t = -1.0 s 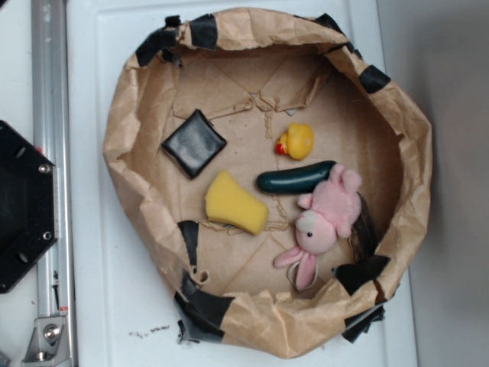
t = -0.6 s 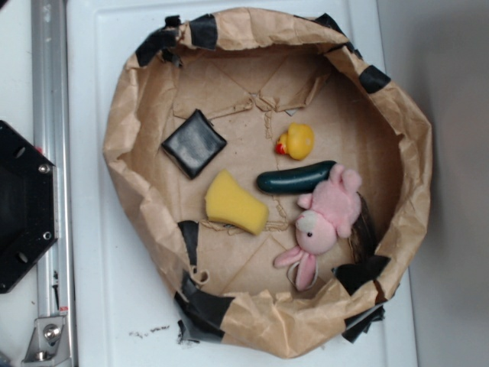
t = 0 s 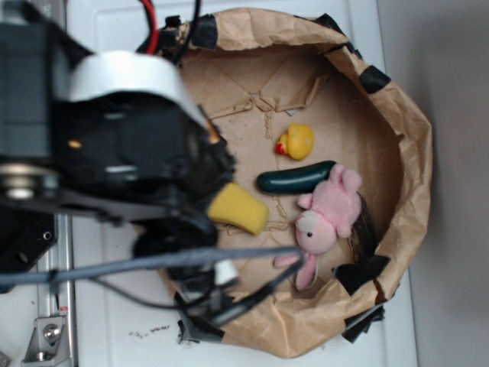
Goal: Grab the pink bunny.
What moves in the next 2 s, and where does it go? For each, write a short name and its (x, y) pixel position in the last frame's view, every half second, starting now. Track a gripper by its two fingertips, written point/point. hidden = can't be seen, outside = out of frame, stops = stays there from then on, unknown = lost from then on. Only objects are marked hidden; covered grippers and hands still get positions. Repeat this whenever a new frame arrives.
pink plush bunny: (325, 218) (326, 221) (330, 236) (333, 203) (336, 170)
yellow rubber duck: (296, 141) hidden (289, 124) hidden hidden
green cucumber: (296, 179) (302, 176) (330, 160) hidden hidden
yellow sponge: (234, 204) (234, 204) hidden hidden (258, 173)
robot gripper: (214, 141)/(200, 200) (304, 146)/(291, 201) (325, 195)/(330, 233) (340, 162)/(341, 206) (355, 130)/(351, 180)

